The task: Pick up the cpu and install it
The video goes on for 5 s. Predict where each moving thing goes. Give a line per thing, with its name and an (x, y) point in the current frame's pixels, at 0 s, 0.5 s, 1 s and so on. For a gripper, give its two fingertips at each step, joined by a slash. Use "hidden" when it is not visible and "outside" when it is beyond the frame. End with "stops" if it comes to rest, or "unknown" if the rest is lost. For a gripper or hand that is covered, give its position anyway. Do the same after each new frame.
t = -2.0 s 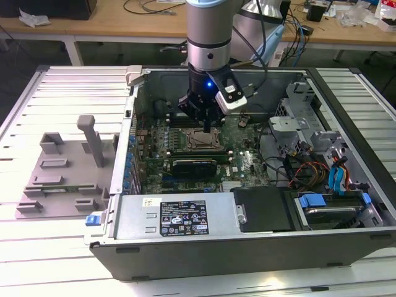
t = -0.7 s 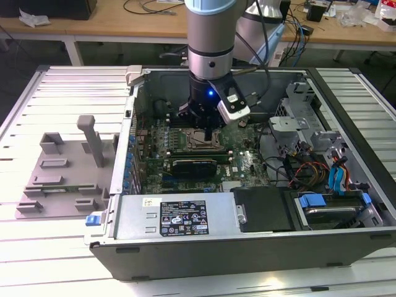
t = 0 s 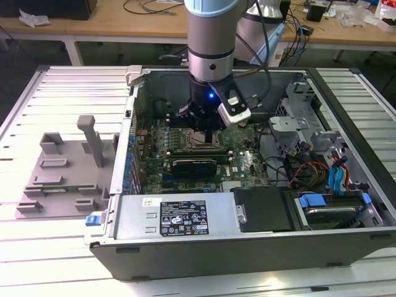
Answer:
metal CPU socket lever: (212, 145) (211, 146) (210, 146) (209, 146) (208, 147) (207, 147) (206, 147) stops
gripper: (209, 141)/(209, 141) (207, 142)/(206, 142) (204, 142)/(204, 142) (203, 143)/(202, 143) (200, 143)/(200, 143) (198, 145)/(197, 145) (196, 145)/(196, 146) (194, 147)/(194, 147) stops

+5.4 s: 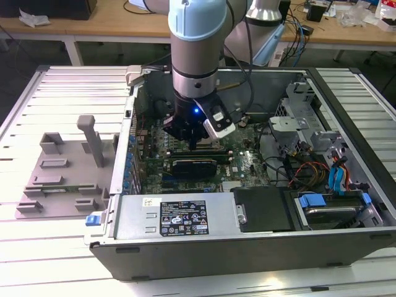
gripper: (193, 148)/(193, 148) (193, 146)/(192, 146) (192, 147)/(192, 147) (191, 147)/(190, 147) (189, 148)/(189, 148) (188, 148)/(187, 148) (187, 148)/(187, 148) (186, 149)/(186, 149) (186, 148)/(186, 148) (186, 143)/(186, 143) (187, 147)/(187, 147)

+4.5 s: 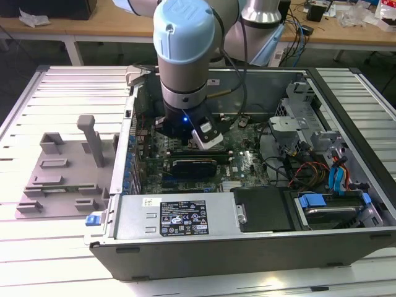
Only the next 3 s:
gripper: (186, 143)/(186, 143) (187, 147)/(187, 147) (193, 145)/(192, 145) (199, 141)/(199, 141) (201, 139)/(201, 139) (203, 137)/(203, 137) (203, 133)/(203, 133)

